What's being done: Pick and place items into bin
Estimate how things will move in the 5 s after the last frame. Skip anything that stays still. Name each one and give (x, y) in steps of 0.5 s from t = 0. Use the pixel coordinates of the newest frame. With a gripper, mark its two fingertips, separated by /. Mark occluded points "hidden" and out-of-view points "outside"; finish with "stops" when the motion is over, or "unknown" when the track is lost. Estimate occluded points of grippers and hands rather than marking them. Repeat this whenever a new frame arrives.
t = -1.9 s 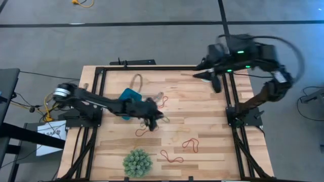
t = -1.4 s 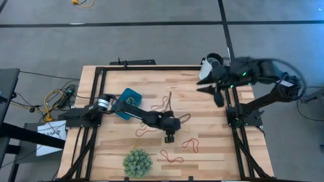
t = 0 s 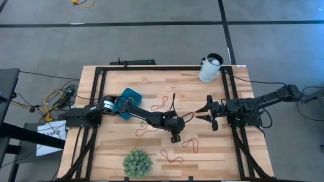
yellow rubber band: (179, 133) (178, 133) hidden hidden hidden hidden hidden (126, 105) stops
robot's left gripper: (180, 127)/(180, 129) (178, 129)/(178, 129) (169, 111)/(169, 111) (135, 91)/(135, 91) (118, 98)/(118, 98) (122, 106)/(122, 106) (118, 96)/(120, 99) (119, 103)/(122, 107) (129, 119)/(130, 122) (129, 117)/(130, 121) (130, 128)/(130, 131)
robot's right gripper: (196, 117)/(195, 112) (195, 115)/(195, 111) (195, 113)/(195, 109) (195, 114)/(195, 109) (194, 114)/(194, 110) (194, 114)/(194, 109) (194, 107)/(194, 103) (189, 109)/(190, 105) (187, 103)/(189, 99) (185, 100)/(185, 96) (184, 102)/(185, 99)

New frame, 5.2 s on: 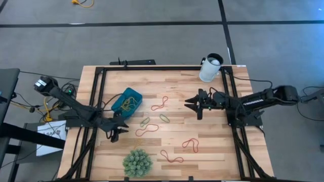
yellow rubber band: (137, 145) (137, 145) (137, 145) (137, 145) (137, 145) (137, 145) (137, 145) (131, 140) (121, 132) (118, 107) (120, 94)
robot's left gripper: (129, 128)/(128, 132) (125, 137)/(123, 140) (125, 139)/(123, 143) (125, 143)/(124, 146) (129, 149)/(128, 152) (135, 155)/(132, 158) (135, 149)/(132, 152) (132, 150)/(132, 150) (122, 137)/(122, 137) (116, 106)/(116, 106) (119, 89)/(119, 89)
robot's right gripper: (184, 104)/(184, 101) (185, 97)/(186, 95) (166, 105)/(168, 103) (152, 115)/(153, 111) (153, 120)/(154, 116) (153, 121)/(154, 117) (153, 124)/(155, 120) stops

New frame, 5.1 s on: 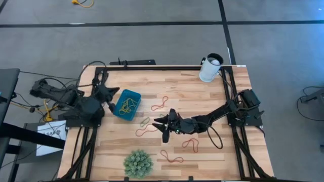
yellow rubber band: (120, 93) (126, 98) (127, 101) (128, 103) stops
red rubber band: (160, 104) (160, 104) (160, 104) (160, 104) (160, 104) (160, 104) (160, 104) (159, 103) (153, 104) (138, 102) (138, 91)
robot's left gripper: (120, 88)/(120, 88) (126, 97)/(126, 97) (128, 103)/(128, 103) (127, 102)/(128, 104) (130, 95)/(132, 97) (130, 92)/(133, 94) (131, 93)/(134, 95) (131, 93)/(134, 96) (131, 93)/(134, 96) (128, 90)/(132, 92) (115, 80)/(119, 80)
robot's right gripper: (152, 124)/(154, 120) (150, 113)/(152, 109) (147, 107)/(148, 103) (151, 111)/(151, 107) (158, 110)/(158, 106) (158, 109)/(158, 106) (156, 106)/(156, 104) (156, 108)/(156, 106) (152, 104)/(152, 104) (135, 97)/(135, 97) (135, 87)/(135, 87)

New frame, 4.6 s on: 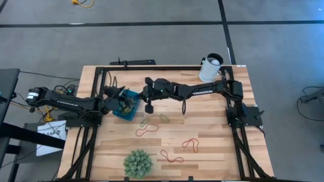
red rubber band: (135, 101) (138, 88) (131, 93) (131, 99) (131, 101) (131, 102) (131, 102) (131, 102) (131, 102) (131, 102) hidden
robot's left gripper: (126, 87)/(129, 89) (114, 78)/(117, 79) (114, 71)/(117, 72) (110, 72)/(114, 73) (111, 74)/(115, 75) (131, 93)/(133, 95) (153, 113)/(153, 116) (156, 127)/(155, 130) (155, 123)/(155, 126) (155, 123)/(154, 126) (152, 114)/(152, 114)
robot's right gripper: (135, 97)/(135, 97) (135, 84)/(135, 84) (129, 88)/(129, 88) (128, 95)/(128, 95) (129, 94)/(130, 91) (145, 82)/(144, 78) (168, 89)/(168, 85) (174, 103)/(174, 100) (175, 107)/(175, 103) stops

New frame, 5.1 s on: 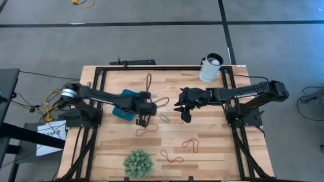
red rubber band: (147, 130) (147, 130) (147, 130) (147, 130) (146, 130) (141, 127) (134, 119) (127, 111) hidden (127, 109) hidden
robot's left gripper: (149, 109)/(149, 109) (153, 119)/(153, 120) (153, 121)/(152, 125) (152, 122)/(151, 126) (148, 128)/(148, 128) (148, 121)/(148, 121) (125, 102)/(125, 102) (121, 98)/(121, 98) (125, 101)/(125, 101) (126, 94)/(126, 94) (125, 104)/(125, 104)

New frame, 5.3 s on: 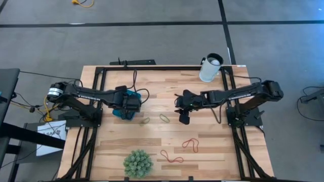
red rubber band: (191, 145) (191, 145) (191, 145) (191, 145) (191, 145) (191, 145) (191, 145) (191, 145) (190, 144) hidden (149, 107)
robot's left gripper: (127, 101)/(127, 102) (125, 98)/(126, 102) (125, 95)/(126, 99) (130, 96)/(131, 100) (131, 99)/(132, 103) (132, 102)/(134, 106) (133, 101)/(134, 106) (133, 101)/(134, 106) (133, 101)/(134, 106) (130, 98)/(132, 102) (113, 78)/(117, 81)
robot's right gripper: (174, 111)/(175, 107) (178, 111)/(179, 108) (192, 129)/(193, 125) (193, 139)/(195, 135) (196, 145)/(197, 141) (194, 140)/(195, 136) (194, 137)/(195, 134) (191, 137)/(192, 133) (191, 136)/(191, 135) (183, 121)/(183, 121) (150, 100)/(150, 100)

